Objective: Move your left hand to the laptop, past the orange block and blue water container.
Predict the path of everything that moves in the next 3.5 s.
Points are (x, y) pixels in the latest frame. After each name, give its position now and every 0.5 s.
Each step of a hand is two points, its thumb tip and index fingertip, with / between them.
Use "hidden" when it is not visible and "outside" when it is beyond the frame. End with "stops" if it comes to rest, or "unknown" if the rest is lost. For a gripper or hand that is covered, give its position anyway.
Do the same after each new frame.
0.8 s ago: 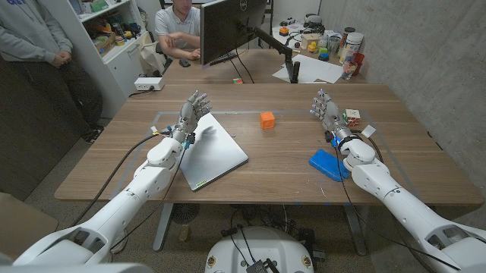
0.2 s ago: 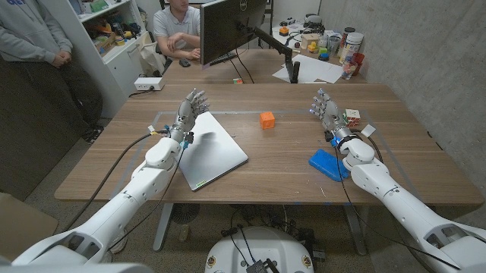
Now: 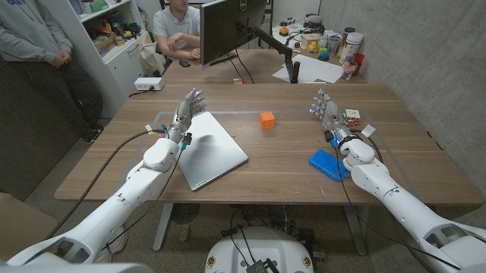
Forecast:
left robot hand: (194, 89)/(201, 91) (202, 94)/(200, 93) (209, 102)/(203, 96) (216, 110)/(207, 99) (214, 118)/(204, 108) (209, 126)/(200, 118) stops

